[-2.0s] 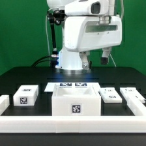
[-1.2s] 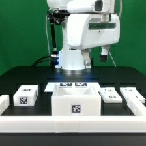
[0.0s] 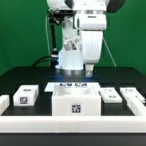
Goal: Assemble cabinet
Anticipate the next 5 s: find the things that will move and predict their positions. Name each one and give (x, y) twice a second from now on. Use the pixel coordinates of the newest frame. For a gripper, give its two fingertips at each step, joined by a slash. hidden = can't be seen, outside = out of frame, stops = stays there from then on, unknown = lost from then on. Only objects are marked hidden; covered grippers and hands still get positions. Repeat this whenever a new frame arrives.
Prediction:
white cabinet body: (76, 101) (76, 101) (76, 101) (77, 101) (81, 102) (84, 103) (92, 104) (97, 104) (112, 105) (115, 106) (115, 106)
gripper: (88, 76)/(86, 71) (83, 87)/(81, 81) (83, 96)/(82, 89) (82, 94)/(82, 92) (82, 93)/(82, 92) (84, 95)/(84, 94) (97, 96)/(97, 96) (105, 97)/(104, 97) (118, 98)/(117, 98) (118, 99)/(116, 97) (119, 101)/(114, 95)

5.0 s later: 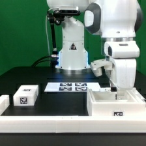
white cabinet door: (133, 95) (133, 95) (133, 95) (133, 95) (133, 95) (133, 95) (133, 95) (133, 95) (133, 95) (129, 88) (123, 85)
gripper: (119, 101)/(114, 95) (120, 101)/(114, 94) (131, 80)/(126, 76) (141, 81)/(135, 77) (136, 86)/(131, 81) (135, 90)/(130, 85) (134, 95)/(129, 89) (132, 93)/(131, 91) (132, 92)/(131, 91) (128, 84)/(127, 83) (122, 81)/(122, 80)

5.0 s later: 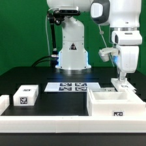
white cabinet door: (123, 85) (117, 81) (114, 81) (113, 81) (113, 81) (113, 81) (114, 82) (115, 82) (115, 82) (116, 84) (115, 85)
gripper: (122, 81)/(122, 80) (116, 77)/(116, 77) (112, 77)/(112, 76) (107, 76)/(107, 75) (112, 76)/(112, 76) (112, 77)/(112, 76) (113, 78)/(112, 77) (114, 77)/(114, 77) (114, 78)/(114, 78) (115, 79)/(115, 79) (114, 80)/(113, 79)

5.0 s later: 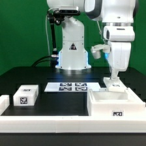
white cabinet door: (115, 85) (118, 88) (120, 91) (122, 94) (123, 96) (124, 98) stops
gripper: (114, 80)/(113, 79) (116, 83)/(116, 83) (117, 85)/(117, 84) (119, 88)/(118, 87) (120, 90)/(120, 89) (121, 92)/(121, 92) (122, 93)/(120, 91) (123, 95)/(119, 89) (123, 95)/(118, 89) (126, 80)/(121, 76) (126, 79)/(121, 75)

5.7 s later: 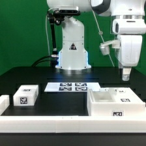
white cabinet door: (111, 95) (111, 95) (111, 95) (111, 95) (111, 95) (111, 95) (108, 89) (105, 86) (101, 85) (93, 86) (90, 85)
gripper: (126, 80)/(122, 75) (118, 85)/(114, 79) (115, 87)/(112, 81) (116, 94)/(113, 88) (115, 94)/(113, 90) (114, 92)/(114, 92) (112, 88)/(112, 88) (108, 82)/(108, 82) (107, 83)/(106, 82) (96, 83)/(96, 83) (96, 80)/(96, 80)

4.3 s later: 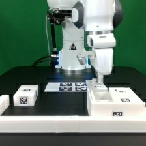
white cabinet door: (96, 86) (89, 87) (93, 83) (95, 81) (97, 82) (97, 83) (98, 83) (98, 83) (98, 84) stops
gripper: (101, 83)/(101, 83) (92, 84)/(91, 84) (97, 79)/(97, 79) (98, 78)/(98, 78) (100, 80)/(100, 79) (101, 81)/(100, 80) (101, 81)/(101, 81) (101, 81)/(101, 80) (101, 82)/(101, 82) stops

